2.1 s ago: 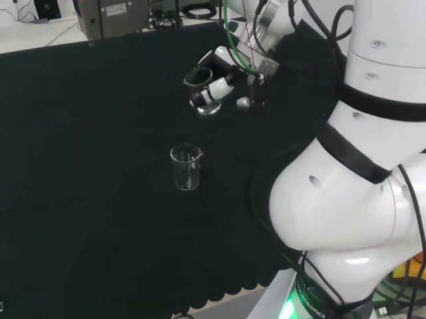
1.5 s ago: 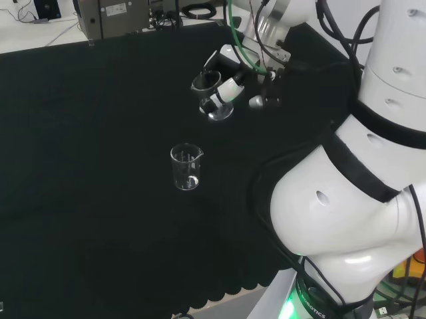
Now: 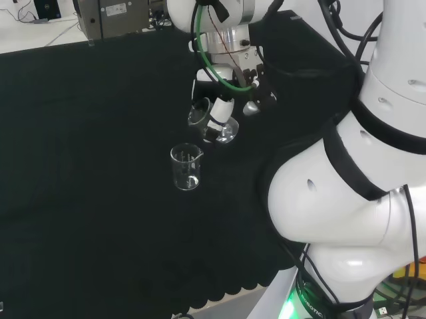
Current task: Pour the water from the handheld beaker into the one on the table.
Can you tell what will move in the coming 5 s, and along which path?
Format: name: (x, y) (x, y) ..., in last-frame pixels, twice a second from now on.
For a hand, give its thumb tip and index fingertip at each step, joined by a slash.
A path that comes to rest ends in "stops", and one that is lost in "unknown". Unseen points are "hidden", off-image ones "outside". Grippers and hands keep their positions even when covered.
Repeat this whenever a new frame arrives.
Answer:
clear glass beaker: (213, 122) (224, 127) (214, 138) (213, 141) (212, 140) (210, 139) stops
white and black robot hand: (208, 140)/(194, 109) (218, 146)/(206, 115) (211, 158)/(194, 128) (211, 161)/(192, 132) (211, 161)/(191, 132) (209, 161)/(188, 132) (209, 160)/(187, 132) stops

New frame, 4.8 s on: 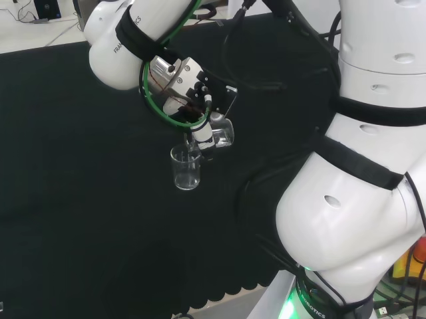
clear glass beaker: (209, 136) (210, 136) (208, 135) (206, 135) (206, 133) (206, 133) (207, 132) (206, 132) (203, 130) (204, 126) (207, 123)
white and black robot hand: (209, 158)/(188, 132) (210, 157)/(188, 131) (209, 157)/(187, 131) (207, 157)/(186, 131) (207, 155)/(185, 130) (207, 155)/(186, 130) (208, 155)/(186, 129) (208, 154)/(186, 128) (203, 153)/(183, 126) (203, 149)/(183, 121) (205, 146)/(186, 116)

